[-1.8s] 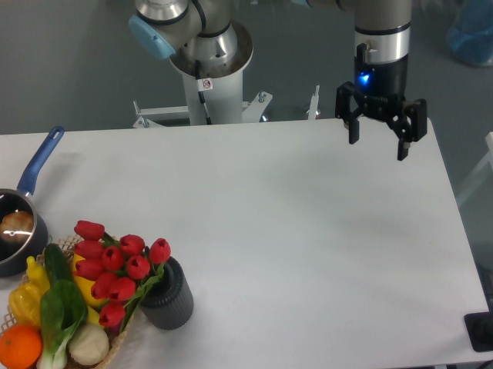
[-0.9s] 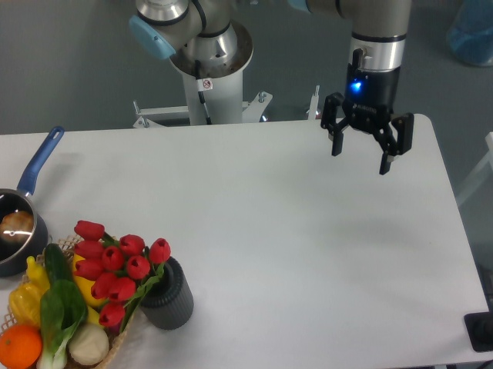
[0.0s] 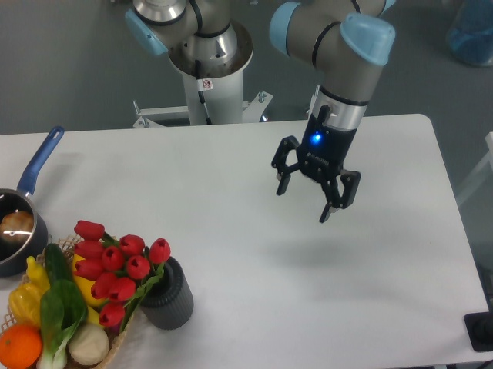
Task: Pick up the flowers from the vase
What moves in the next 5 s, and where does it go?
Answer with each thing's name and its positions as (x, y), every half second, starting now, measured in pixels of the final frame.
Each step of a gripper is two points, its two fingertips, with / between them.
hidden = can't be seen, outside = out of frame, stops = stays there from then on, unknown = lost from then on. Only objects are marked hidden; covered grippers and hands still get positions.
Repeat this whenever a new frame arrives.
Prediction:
gripper: (324, 218)/(284, 193) (290, 237)/(252, 208) (250, 251)/(214, 217) (228, 257)/(193, 221) (219, 268)/(185, 229) (205, 286)/(173, 245) (188, 292)/(159, 250) (177, 297)/(150, 255) (165, 297)/(139, 255) (157, 294)/(138, 262) (155, 291)/(138, 263)

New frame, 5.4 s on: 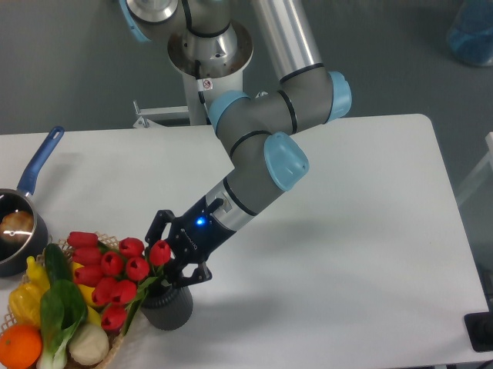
red tulip bouquet: (125, 278) (125, 279) (124, 279) (124, 279) (121, 277) (120, 273) (119, 267) (117, 260) (118, 249) (120, 234) (122, 220)
dark gray ribbed vase: (165, 295) (165, 294) (164, 292) (165, 290) (165, 288) (164, 287) (163, 286) stops
gripper: (151, 288)/(139, 267) (149, 286)/(140, 269) (148, 284)/(139, 269) (147, 281)/(138, 267) (143, 277)/(138, 268) (143, 276)/(137, 267) (141, 273)/(136, 263) (140, 268)/(134, 258) (136, 258)/(129, 248) (136, 247)/(130, 237) (137, 237)/(131, 227)

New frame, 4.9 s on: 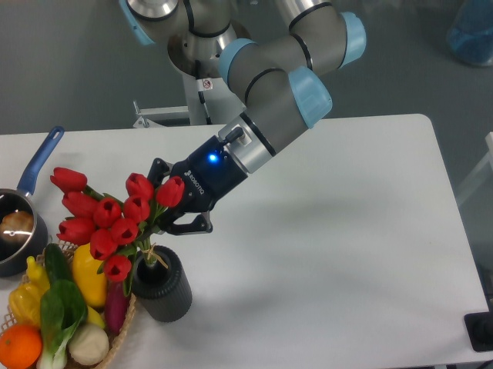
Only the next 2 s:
red tulip bouquet: (122, 224) (124, 208) (131, 195) (143, 181) (154, 177)
gripper: (135, 239)/(129, 228) (135, 227)/(128, 216) (137, 219)/(129, 208) (147, 206)/(139, 195) (180, 204)/(171, 194)

